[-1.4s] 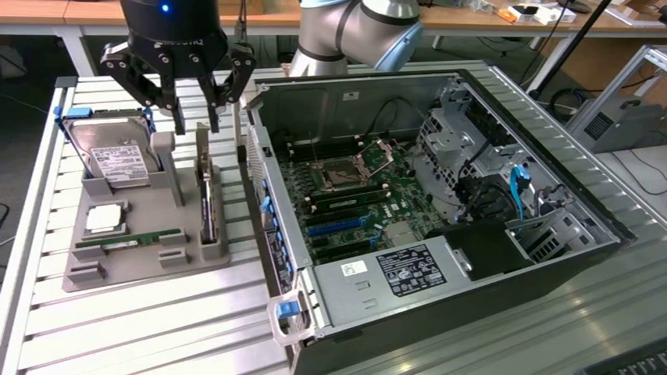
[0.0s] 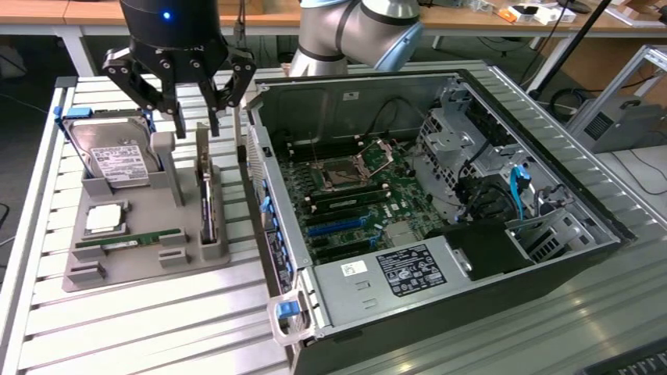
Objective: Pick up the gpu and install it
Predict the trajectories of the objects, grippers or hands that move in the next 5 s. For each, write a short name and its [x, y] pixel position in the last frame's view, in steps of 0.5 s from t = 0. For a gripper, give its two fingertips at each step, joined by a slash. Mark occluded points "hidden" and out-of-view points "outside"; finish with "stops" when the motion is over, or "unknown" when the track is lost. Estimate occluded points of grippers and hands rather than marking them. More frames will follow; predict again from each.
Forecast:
gripper: [213, 130]/[183, 132] [213, 131]/[184, 133] [214, 132]/[184, 134] [214, 133]/[184, 135] [214, 134]/[184, 136] [214, 136]/[184, 138] [214, 137]/[185, 139] [214, 138]/[185, 140] [214, 140]/[185, 142] [214, 142]/[186, 144] [215, 148]/[187, 151]

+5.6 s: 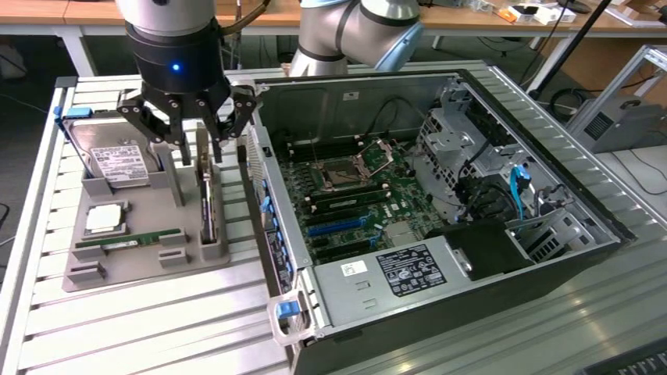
gripper: [216, 156]/[189, 158] [217, 158]/[189, 160] [217, 161]/[190, 163] [217, 163]/[190, 165] [218, 165]/[191, 167] [218, 166]/[191, 169] [218, 168]/[191, 171] [219, 170]/[192, 172] stops

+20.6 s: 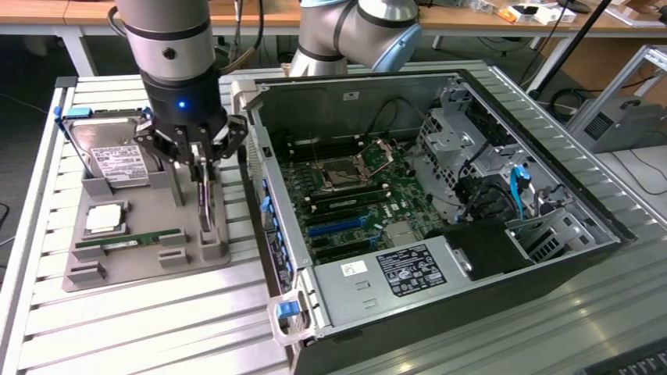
gripper: [210, 174]/[198, 175] [210, 173]/[197, 174] [210, 172]/[197, 173] [210, 170]/[197, 171] [209, 169]/[197, 170] [209, 168]/[196, 169] [209, 166]/[196, 168] [209, 165]/[196, 166] stops

